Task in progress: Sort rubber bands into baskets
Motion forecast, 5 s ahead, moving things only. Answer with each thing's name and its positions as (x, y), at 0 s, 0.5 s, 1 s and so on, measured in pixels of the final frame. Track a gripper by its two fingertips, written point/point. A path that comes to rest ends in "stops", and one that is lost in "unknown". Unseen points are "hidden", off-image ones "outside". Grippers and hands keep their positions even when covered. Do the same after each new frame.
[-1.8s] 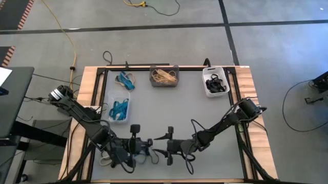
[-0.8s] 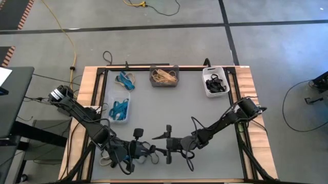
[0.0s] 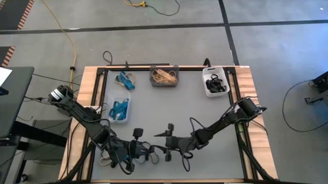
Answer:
small black rubber band: (152, 149) (153, 148) (152, 149) (152, 149) (156, 150) (157, 151) (157, 148) hidden hidden (213, 85) (213, 85)
robot's left gripper: (151, 152)/(151, 152) (151, 152)/(151, 152) (151, 152)/(151, 152) (151, 152)/(151, 152) (155, 154)/(155, 154) (156, 156)/(156, 156) (155, 156)/(155, 156) (154, 142)/(154, 148) (153, 136)/(154, 142) stops
robot's right gripper: (153, 145)/(154, 136) (153, 149)/(153, 139) (154, 150)/(154, 140) (153, 152)/(153, 143) (152, 154)/(152, 145) (154, 153)/(154, 143) (155, 143)/(155, 143) (168, 120)/(168, 119) (198, 80)/(198, 80) (213, 76)/(213, 76) (213, 79)/(213, 79)

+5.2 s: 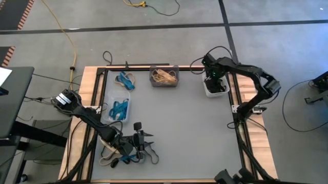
long black rubber band: (152, 154) (152, 154) (152, 154) (152, 154) (152, 154) (152, 154) (152, 154) (152, 154) (152, 154) (156, 150) (167, 146)
robot's right gripper: (215, 77)/(216, 76) (216, 76)/(220, 73) (206, 83)/(210, 78) (197, 93)/(200, 88) (184, 120)/(184, 113) (174, 152)/(171, 145) (165, 165)/(162, 159) (159, 166)/(155, 160) (159, 163)/(156, 157) (159, 160)/(159, 160) (168, 155)/(167, 155)

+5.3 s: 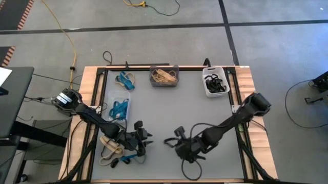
long black rubber band: (173, 143) (187, 126) (200, 108) hidden (213, 85) (213, 84) (213, 84) (213, 83) (213, 83) hidden hidden
robot's left gripper: (153, 136)/(153, 141) (153, 134)/(154, 139) (156, 134)/(157, 139) (156, 133)/(157, 139) (156, 133)/(157, 138) (156, 133)/(156, 138) (156, 133)/(157, 138) (156, 133)/(157, 138) (156, 132)/(156, 138) (154, 132)/(154, 137) (146, 147)/(145, 152)
robot's right gripper: (175, 146)/(175, 146) (186, 127)/(186, 127) (196, 105)/(196, 104) (205, 85)/(205, 85) (215, 75)/(215, 75) (218, 77)/(218, 77) (214, 76)/(214, 76) (211, 75)/(211, 75) (209, 75)/(214, 72) (203, 76)/(208, 72) (193, 95)/(196, 89)

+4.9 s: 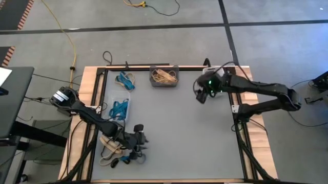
blue rubber band: (134, 157) (134, 157) (134, 157) hidden hidden (139, 144) (138, 132) (140, 116) (138, 106) (128, 104) (122, 105)
robot's left gripper: (148, 143)/(147, 149) (143, 149)/(142, 155) (144, 151)/(143, 156) (148, 155)/(147, 156) (147, 147)/(147, 147) (138, 137)/(138, 137) (139, 126)/(139, 126) (141, 109)/(141, 109) (140, 99)/(140, 99) (124, 95)/(124, 95) (116, 100)/(116, 100)
robot's right gripper: (195, 91)/(198, 85) (187, 109)/(189, 102) (180, 132)/(180, 125) (179, 153)/(177, 145) (179, 158)/(177, 150) stops

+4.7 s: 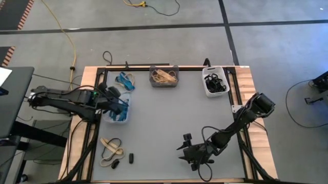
robot's left gripper: (120, 96)/(120, 96) (116, 103)/(116, 103) (115, 101)/(117, 104) (121, 100)/(124, 105) (130, 117)/(132, 122) (132, 144)/(133, 150) (132, 153)/(132, 160) (133, 154)/(133, 159) (132, 156)/(132, 156) (131, 154)/(131, 156) (132, 153)/(132, 165)

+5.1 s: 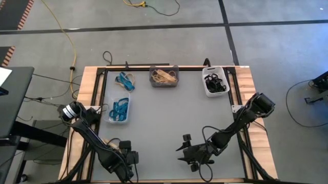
robot's left gripper: (132, 153)/(133, 165) (130, 150)/(131, 162) (130, 153)/(130, 159) (127, 151)/(128, 161) (125, 154)/(126, 160) (134, 153)/(134, 153) (159, 149)/(159, 149) (166, 148)/(166, 148) (164, 149)/(164, 149) stops
robot's right gripper: (178, 159)/(176, 151) (178, 159)/(176, 151) (178, 159)/(176, 151) (178, 159)/(176, 151) (178, 159)/(176, 151) (178, 159)/(176, 151) (174, 162)/(172, 153) (168, 156)/(167, 148) (164, 154)/(163, 146) (164, 150)/(164, 142) (164, 153)/(164, 146)

